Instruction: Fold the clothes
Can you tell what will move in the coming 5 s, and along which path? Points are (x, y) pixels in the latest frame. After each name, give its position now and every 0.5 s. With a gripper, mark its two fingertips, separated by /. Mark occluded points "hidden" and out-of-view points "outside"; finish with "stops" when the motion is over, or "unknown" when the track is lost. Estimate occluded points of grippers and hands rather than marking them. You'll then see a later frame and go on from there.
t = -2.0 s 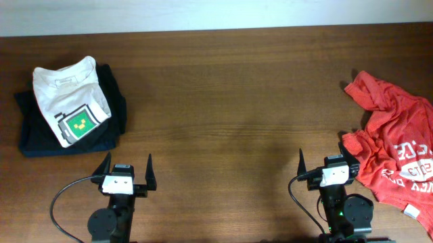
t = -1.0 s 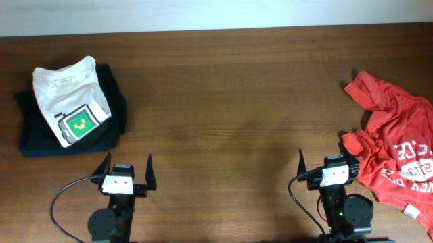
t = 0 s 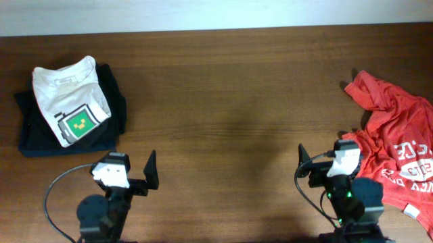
red soccer T-shirt: (399, 145) (399, 145) (399, 145) (389, 144) (326, 150) (318, 154) (318, 154) (248, 131) (221, 124) (211, 122) (209, 120)
robot's left gripper: (117, 150)/(153, 153) (118, 141)/(153, 141) (117, 141)/(153, 141) (117, 141)/(153, 141) (117, 140)/(153, 141) (154, 146)/(182, 149) (203, 153)/(224, 151) (164, 88)/(164, 88) (128, 144)/(158, 130) (157, 180)/(176, 173) (127, 159)/(155, 144)
robot's right gripper: (301, 146)/(336, 141) (301, 124)/(336, 123) (337, 144)/(357, 151) (297, 144)/(297, 144) (199, 140)/(221, 128) (301, 122)/(336, 127) (311, 126)/(346, 133) stops

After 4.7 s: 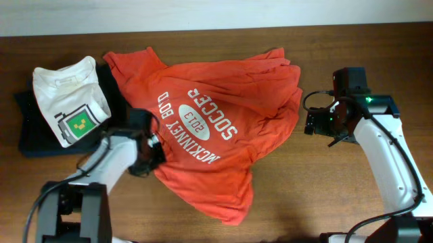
red soccer T-shirt: (210, 122) (208, 119) (206, 116) (200, 115) (193, 114) (195, 114) (198, 115) (201, 117) (202, 117) (202, 117) (204, 109)
robot's left gripper: (156, 167)/(156, 167) (137, 180)/(167, 166) (165, 200)/(189, 194) (165, 191)/(165, 191) (141, 177)/(141, 177) (141, 175)/(141, 175) (141, 175)/(141, 175) stops
robot's right gripper: (311, 127)/(346, 134) (311, 127)/(346, 134) (311, 127)/(346, 134) (311, 128)/(345, 135) (294, 115)/(312, 120) (289, 105)/(294, 107) (298, 116)/(298, 116) (333, 148)/(342, 152) (309, 136)/(326, 145) (308, 137)/(321, 143) (310, 138)/(310, 138)

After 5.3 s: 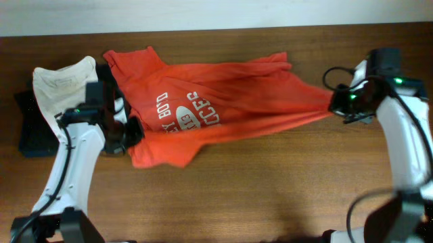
red soccer T-shirt: (205, 103) (216, 94) (240, 101) (246, 49) (240, 55) (259, 93) (262, 100) (265, 107) stops
robot's left gripper: (139, 139)/(139, 139) (113, 90)/(113, 90) (89, 58)/(89, 58) outside (116, 28)/(116, 28) (167, 139)/(167, 139) (150, 178)/(150, 178) (165, 147)/(165, 147) (171, 116)/(171, 116) (166, 113)/(178, 109) (190, 131)/(203, 132)
robot's right gripper: (334, 108)/(335, 108) (368, 98)/(368, 99) (402, 66)/(402, 66) outside (401, 36)/(401, 36) (370, 135)/(371, 135) (379, 169)/(380, 169) (382, 149)/(382, 149) (370, 123)/(371, 123) (350, 111)/(367, 119) (342, 141)/(350, 146)

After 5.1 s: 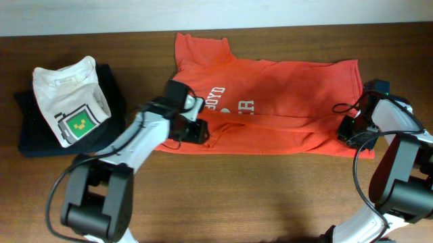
red soccer T-shirt: (264, 106) (264, 106) (264, 106) (264, 106) (264, 106) (264, 106) (268, 111) (266, 116) (260, 120) (257, 123) (257, 123)
robot's left gripper: (193, 134)/(207, 136) (189, 137)/(204, 141) (188, 137)/(204, 140) (188, 137)/(204, 140) (188, 137)/(204, 141) (186, 137)/(202, 140) (175, 141)/(191, 143) (165, 167)/(183, 163) (164, 159)/(186, 154) stops
robot's right gripper: (342, 142)/(350, 147) (350, 126)/(358, 131) (355, 120)/(363, 124) (352, 125)/(361, 129) (364, 114)/(368, 117) (359, 141)/(366, 146) (360, 156)/(366, 160) (370, 168)/(376, 173) (328, 141)/(336, 145) (297, 151)/(305, 153) (293, 129)/(304, 131)

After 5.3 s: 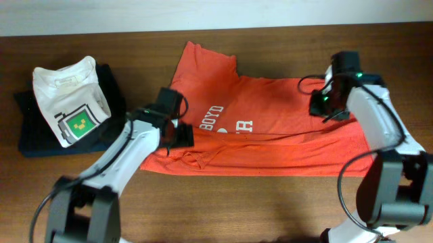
red soccer T-shirt: (257, 123) (257, 123) (257, 123) (258, 123) (258, 125) (258, 128) (258, 135) (259, 142) (260, 148) stops
robot's left gripper: (164, 142)/(189, 139) (165, 64)/(193, 67) (175, 60)/(198, 63) (191, 70)/(191, 70) (185, 72)/(185, 72) (185, 74)/(185, 74) (188, 80)/(188, 80) (182, 100)/(182, 100) (175, 130)/(175, 130) (174, 157)/(174, 157) (168, 145)/(178, 146)
robot's right gripper: (312, 110)/(325, 113) (318, 103)/(344, 109) (317, 105)/(343, 111) (320, 81)/(347, 87) (337, 68)/(361, 76) (342, 76)/(356, 81) (357, 97)/(358, 97) (364, 122)/(364, 122) (368, 137)/(368, 137) (368, 146)/(369, 147) (366, 148)/(376, 152)

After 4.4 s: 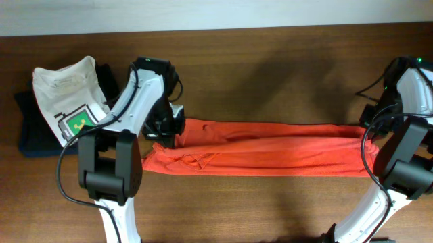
red soccer T-shirt: (261, 149) (261, 149) (261, 149) (261, 149) (259, 149) (250, 148) (242, 148) (230, 148) stops
robot's left gripper: (173, 151)/(173, 151) (166, 152)/(176, 153) (173, 138)/(183, 138) (177, 136)/(187, 136) (173, 129)/(183, 129) (170, 129)/(181, 128) (167, 129)/(178, 128) (167, 130)/(177, 129) stops
robot's right gripper: (369, 142)/(370, 142) (367, 149)/(376, 153) (352, 152)/(365, 158) (356, 151)/(372, 156) (358, 147)/(377, 154) (360, 149)/(360, 149) (316, 121)/(317, 121) (264, 134)/(264, 134) (277, 142)/(277, 142) (251, 143)/(262, 138) (279, 149)/(290, 148)

